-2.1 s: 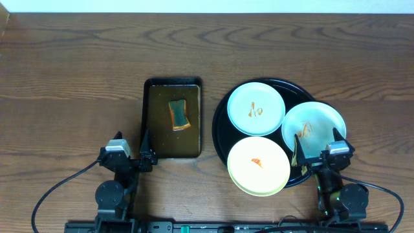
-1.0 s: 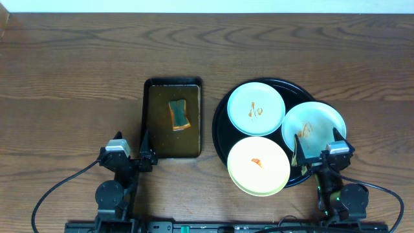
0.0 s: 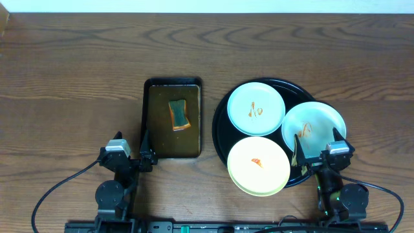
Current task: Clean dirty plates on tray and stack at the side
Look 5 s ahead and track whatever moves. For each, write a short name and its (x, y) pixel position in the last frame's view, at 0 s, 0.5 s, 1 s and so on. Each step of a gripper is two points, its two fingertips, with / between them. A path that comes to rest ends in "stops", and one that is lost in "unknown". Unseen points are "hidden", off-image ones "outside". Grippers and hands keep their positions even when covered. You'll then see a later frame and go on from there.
robot's left gripper: (116, 133)/(145, 132) (116, 133)/(144, 132) (119, 135)/(147, 135) (118, 131)/(146, 131) (118, 129)/(146, 130) (120, 111)/(148, 112) (148, 101)/(169, 105) (163, 111)/(180, 114) (167, 111)/(184, 113) (173, 113)/(183, 114) (175, 115)/(176, 115)
robot's right gripper: (296, 135)/(332, 130) (296, 135)/(332, 130) (296, 135)/(332, 130) (298, 135)/(333, 132) (295, 123)/(329, 120) (292, 115)/(325, 113) (292, 115)/(325, 113) (291, 116)/(325, 113) (291, 117)/(325, 114) (291, 117)/(325, 115) (296, 109)/(318, 108)

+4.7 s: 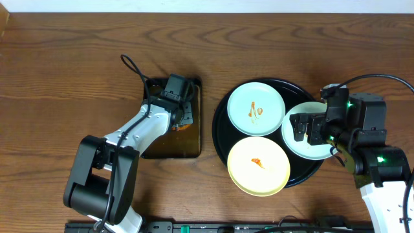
green and orange sponge: (180, 115) hidden hidden hidden hidden hidden (187, 95) (204, 96) (221, 97) (251, 112) (256, 118)
light blue plate: (256, 109) (256, 109) (256, 109) (256, 109) (255, 109) (254, 109) (253, 110) (251, 113) (248, 115) stops
yellow plate: (259, 166) (259, 166) (259, 166) (259, 166) (259, 166) (259, 166) (260, 167) (264, 169) (267, 171) stops
robot's left gripper: (176, 114)/(179, 114) (173, 109)/(175, 109) (174, 104)/(175, 105) (174, 104)/(175, 104) (174, 103)/(175, 104) (176, 97)/(177, 97) (176, 93)/(177, 93) (180, 120)/(181, 120) (203, 95)/(204, 95) (250, 110)/(251, 110) (254, 114)/(256, 114)
robot's right gripper: (291, 117)/(325, 115) (293, 105)/(314, 104) (285, 89)/(297, 88) (278, 101)/(286, 100) (278, 105)/(281, 105) (279, 105)/(279, 105) (279, 105)/(279, 105) (279, 105)/(279, 105) (272, 108)/(272, 108) stops

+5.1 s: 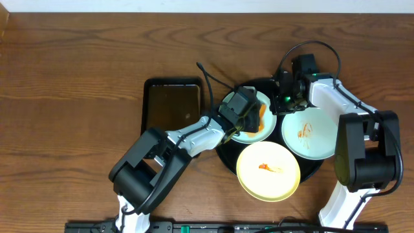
green and orange sponge: (256, 118) (239, 107) (201, 104) (173, 106) stops
light blue plate: (248, 116) (248, 116) (247, 116) (249, 115) (258, 112) (264, 110) (262, 114) (260, 118) (260, 115) (262, 111) (262, 120)
robot's left gripper: (252, 114)/(253, 114) (229, 109)/(230, 110) (191, 104)/(192, 104) (163, 102)/(165, 102) stops
robot's right gripper: (271, 109)/(271, 109) (271, 109)/(271, 109) (271, 109)/(271, 109) (274, 102)/(274, 102) (296, 91)/(296, 91) (291, 91)/(291, 91) (286, 103)/(286, 103) (289, 106)/(289, 106) (290, 102)/(290, 102) (293, 105)/(293, 105) (292, 114)/(292, 114)

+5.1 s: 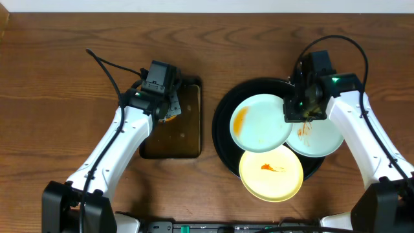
light blue plate: (261, 123) (264, 110) (266, 97) (270, 92) (289, 87) (339, 89) (376, 106) (376, 129) stops
light blue plate: (313, 128) (313, 128) (313, 128) (313, 128) (313, 128) (313, 128) (313, 128) (313, 128) (313, 128) (313, 128) (305, 113)
robot's right gripper: (291, 115)/(291, 115) (296, 96)/(296, 96) (291, 84)/(291, 84) (292, 75)/(292, 75) (307, 76)/(307, 76) (376, 95)/(376, 95) (413, 126)/(413, 126) (406, 123)/(413, 132) (350, 122)/(360, 129) (340, 137)/(342, 138) (334, 123)/(334, 123)

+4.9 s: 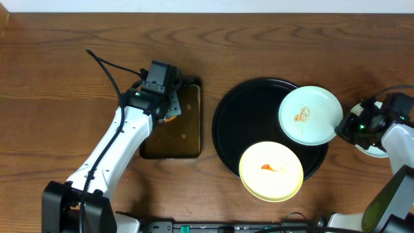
green and orange sponge: (170, 106) (175, 103) (226, 106) (261, 111) (261, 116) (246, 114) (232, 106) (201, 107) (187, 108) stops
light blue plate: (310, 115) (281, 105) (269, 109) (262, 112) (259, 113) (255, 112) (252, 111) (251, 111) (246, 109) (245, 104) (262, 99)
robot's left gripper: (160, 104)/(162, 104) (170, 99)/(171, 99) (223, 97)/(224, 98) (263, 108)/(264, 108) (260, 114)/(261, 114) (238, 110)/(240, 111) (227, 101)/(228, 101) (186, 105)/(187, 105) (180, 106)/(182, 106) stops
robot's right gripper: (337, 129)/(337, 129) (309, 110)/(309, 110) (294, 115)/(294, 115) (290, 115)/(290, 115) (290, 117)/(290, 117) (290, 116)/(290, 116) (282, 112)/(290, 114) (275, 112)/(283, 113) (274, 112)/(274, 112) (268, 106)/(268, 106) (290, 98)/(290, 98)

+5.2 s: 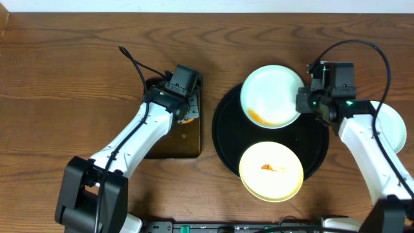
light blue plate: (272, 96) (283, 99) (292, 97) (298, 94) (308, 93) (363, 102) (380, 126) (380, 129) stops
yellow plate: (271, 172) (271, 172) (271, 172) (271, 172) (271, 172) (271, 172) (271, 172) (271, 172) (271, 172) (270, 161) (269, 154)
robot's right gripper: (304, 95)/(304, 95) (313, 92)/(313, 92) (311, 81)/(311, 81) (313, 79)/(313, 79) (338, 89)/(338, 89) (395, 114)/(395, 114) (411, 131)/outside (341, 121)/(351, 129) (296, 149)/(311, 154) (295, 165)/(300, 167) (296, 155)/(296, 155)

